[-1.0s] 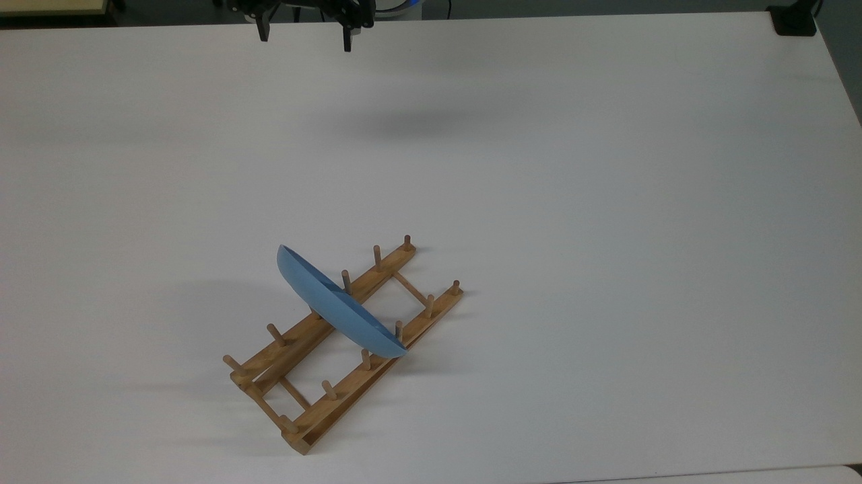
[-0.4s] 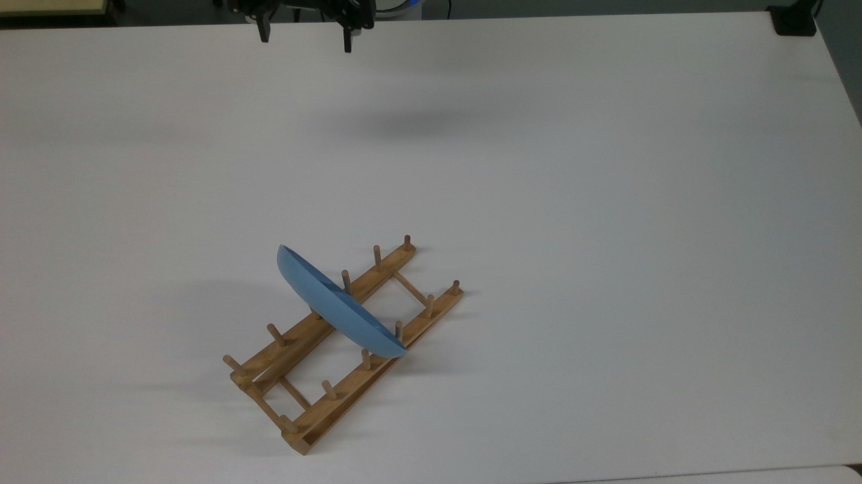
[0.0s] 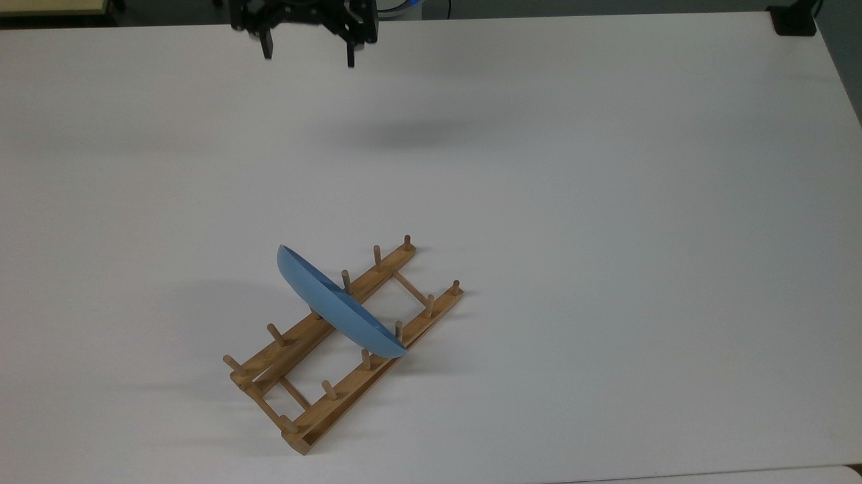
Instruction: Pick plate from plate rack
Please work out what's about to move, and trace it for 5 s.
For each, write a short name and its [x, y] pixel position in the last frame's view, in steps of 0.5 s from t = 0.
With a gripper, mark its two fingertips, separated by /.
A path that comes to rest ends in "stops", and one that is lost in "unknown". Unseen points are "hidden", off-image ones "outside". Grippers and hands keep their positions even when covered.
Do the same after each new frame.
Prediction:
blue plate: [339, 304] [339, 304] [339, 304] [342, 305] [352, 320] [356, 321] [355, 313] [354, 282] [380, 248] [415, 173] [419, 123]
gripper: [274, 58]/[348, 65] [275, 154]/[353, 157] [279, 228]/[334, 230] [280, 264]/[323, 268] [294, 272]/[302, 273] [292, 272]/[298, 273] [286, 269]/[291, 270] [269, 247]/[274, 248] [293, 217]/[298, 217] [344, 174]/[348, 174] [360, 154]/[362, 152]

